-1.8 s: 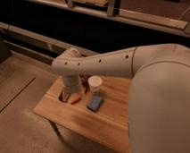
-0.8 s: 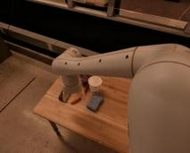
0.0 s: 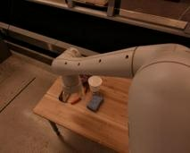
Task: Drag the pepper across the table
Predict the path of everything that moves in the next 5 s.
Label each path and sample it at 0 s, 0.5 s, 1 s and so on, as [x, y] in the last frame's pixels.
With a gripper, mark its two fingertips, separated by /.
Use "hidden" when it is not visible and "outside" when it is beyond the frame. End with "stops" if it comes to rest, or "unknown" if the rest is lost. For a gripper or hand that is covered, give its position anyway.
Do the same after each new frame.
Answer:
robot's right gripper: [67, 100]/[85, 98] [67, 100]/[85, 98] [68, 91]/[85, 96] [80, 85]/[93, 95] [76, 80]/[90, 89] [70, 81]/[86, 88] [73, 90]/[87, 97] [76, 91]/[91, 97] [73, 91]/[89, 94] [74, 94]/[89, 98] [78, 96]/[93, 101]

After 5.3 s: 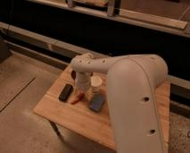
red chili pepper: [79, 97] [78, 94] [77, 90] [73, 78] [64, 67] [57, 63] [53, 63] [36, 73] [26, 83] [17, 89] [15, 91]
robot's right gripper: [77, 96]/[90, 100] [81, 97]/[83, 98] [80, 90]/[81, 90] [78, 76]/[79, 76] [66, 64]/[67, 64] [62, 60]/[63, 60] [60, 60]/[61, 60] [36, 72]/[38, 71] [29, 81]/[30, 81] [19, 86]/[21, 85] [15, 89]/[21, 86]

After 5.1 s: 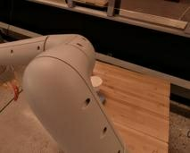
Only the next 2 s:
robot's right gripper: [14, 90]/[22, 86] [5, 94]/[28, 82] stops

